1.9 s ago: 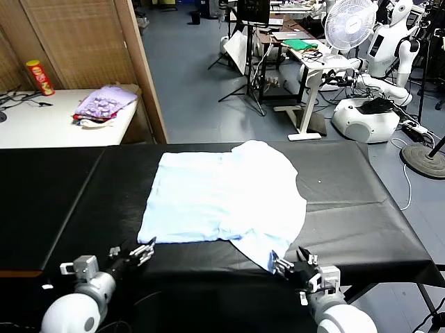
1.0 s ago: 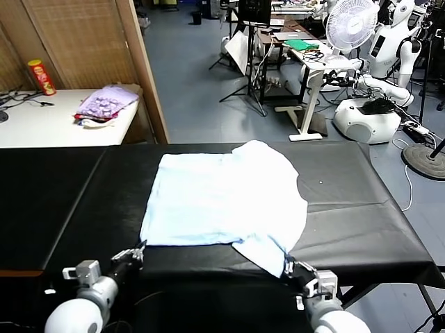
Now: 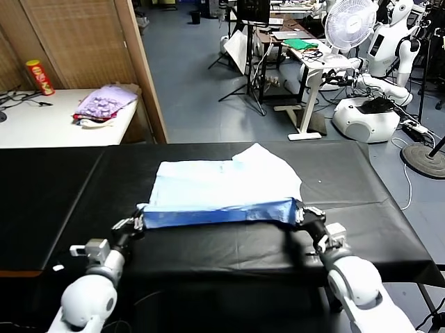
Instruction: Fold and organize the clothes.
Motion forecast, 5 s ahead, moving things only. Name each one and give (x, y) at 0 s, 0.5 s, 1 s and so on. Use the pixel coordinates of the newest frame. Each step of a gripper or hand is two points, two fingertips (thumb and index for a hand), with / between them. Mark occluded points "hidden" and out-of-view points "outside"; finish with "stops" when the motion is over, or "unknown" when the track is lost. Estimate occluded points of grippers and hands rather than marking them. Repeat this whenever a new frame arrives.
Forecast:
light blue T-shirt: (227, 189) (227, 189) (227, 190) (228, 191) (225, 200) (222, 209) (220, 213) stops
human hand: outside outside outside outside outside outside outside (435, 147)/(434, 151) (430, 145)/(430, 149) (426, 144)/(427, 147) outside
robot's left gripper: (144, 208)/(146, 208) (143, 210)/(155, 211) (139, 222)/(164, 222) (151, 224)/(157, 224) (144, 233)/(146, 234) (136, 242)/(139, 242) (120, 232)/(143, 236) (121, 206)/(147, 205) (136, 188)/(158, 185) (144, 182)/(161, 180) (151, 179)/(153, 178)
robot's right gripper: (287, 198)/(285, 199) (302, 206)/(280, 213) (303, 214)/(283, 221) (299, 220)/(297, 220) (306, 235)/(304, 235) (306, 241)/(302, 242) (322, 211)/(296, 215) (299, 169)/(277, 173) (275, 162)/(256, 166) (261, 166)/(252, 167) (259, 161)/(257, 161)

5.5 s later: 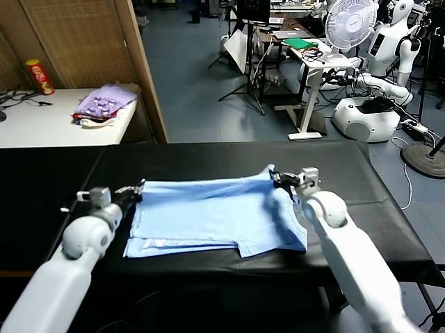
light blue T-shirt: (218, 216) (220, 227) (220, 228) (220, 228) (219, 223) (217, 220) (217, 220) (217, 220) (193, 221) (160, 222) (171, 220)
robot's left gripper: (144, 185)/(146, 185) (141, 215)/(143, 216) (135, 224)/(149, 226) (134, 211)/(158, 210) (142, 212)/(148, 211) (140, 200)/(145, 200) (121, 209)/(145, 205) (127, 226)/(147, 222) (141, 224)/(144, 224) (74, 209)/(77, 210) (153, 205)/(155, 205)
robot's right gripper: (277, 182)/(275, 182) (280, 201)/(279, 201) (292, 196)/(273, 201) (302, 187)/(280, 190) (288, 188)/(284, 188) (287, 188)/(281, 188) (302, 186)/(279, 186) (296, 180)/(273, 181) (301, 179)/(277, 181) (302, 181)/(277, 182) (309, 189)/(283, 190)

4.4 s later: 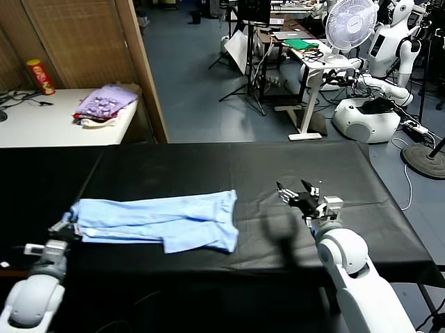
light blue T-shirt: (159, 222) (168, 220) (183, 221) (187, 221) (191, 221) (192, 221) (193, 221) (190, 221) (146, 218) (104, 207) (146, 216)
robot's left gripper: (79, 214)/(82, 214) (135, 204)/(137, 204) (198, 209)/(200, 210) (220, 203)/(225, 204) (199, 195)/(226, 200) (139, 205)/(166, 205) (144, 218)/(164, 210) (159, 217)/(162, 215) (119, 207)/(122, 207) (83, 179)/(86, 180) (180, 202)/(185, 204)
robot's right gripper: (301, 180)/(277, 181) (309, 187)/(283, 188) (305, 191)/(279, 192) (298, 192)/(273, 194) (260, 186)/(237, 193) (238, 188)/(217, 200) (246, 182)/(222, 186) (255, 176)/(231, 179) (282, 185)/(256, 189) (284, 187)/(258, 191) (267, 195)/(243, 200)

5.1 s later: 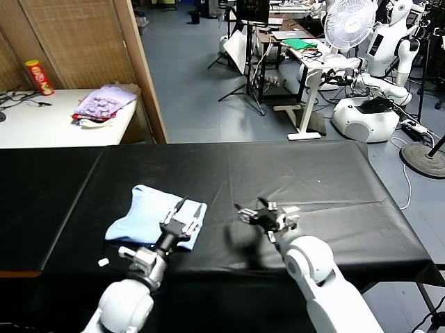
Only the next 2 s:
light blue T-shirt: (159, 219) (159, 219) (161, 218) (169, 215) (175, 212)
robot's left gripper: (187, 200)/(198, 205) (166, 184)/(195, 195) (148, 187)/(179, 196) (133, 202)/(162, 208) (124, 226)/(154, 228)
robot's right gripper: (258, 197)/(235, 202) (217, 207)/(196, 208) (204, 204)/(200, 204) (222, 191)/(216, 194) (274, 195)/(250, 204)

